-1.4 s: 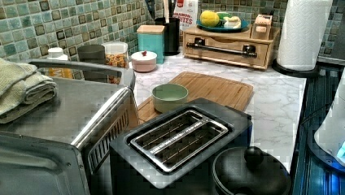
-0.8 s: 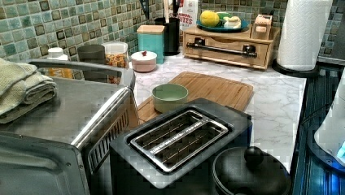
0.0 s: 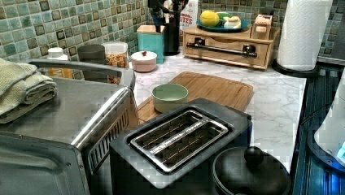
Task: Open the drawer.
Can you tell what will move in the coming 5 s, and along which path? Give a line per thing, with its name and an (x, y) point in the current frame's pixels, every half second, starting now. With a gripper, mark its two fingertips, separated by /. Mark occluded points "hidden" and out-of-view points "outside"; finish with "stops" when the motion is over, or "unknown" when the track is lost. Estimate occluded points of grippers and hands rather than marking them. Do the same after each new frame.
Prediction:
wooden drawer with black handle: (230, 44) (230, 44) (230, 44) (230, 44) (230, 44) (230, 44) (230, 44) (230, 44) (230, 44) (227, 46) (224, 49)
black robot gripper: (158, 31)/(169, 23) (177, 31)/(190, 24) (195, 34)/(207, 27) (203, 39)/(214, 32) (210, 46)/(220, 37) (211, 52)/(221, 43) (211, 57)/(221, 48) (210, 63)/(220, 54) (210, 68)/(220, 60) (204, 69)/(215, 61) (198, 74)/(211, 64)

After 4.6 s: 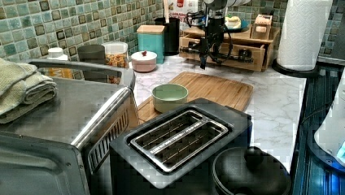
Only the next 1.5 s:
wooden drawer with black handle: (227, 46) (222, 50) (215, 57) (215, 57)
black robot gripper: (203, 69)/(215, 61) (196, 75)/(210, 66) (187, 83)/(201, 73) (187, 82)/(202, 71)

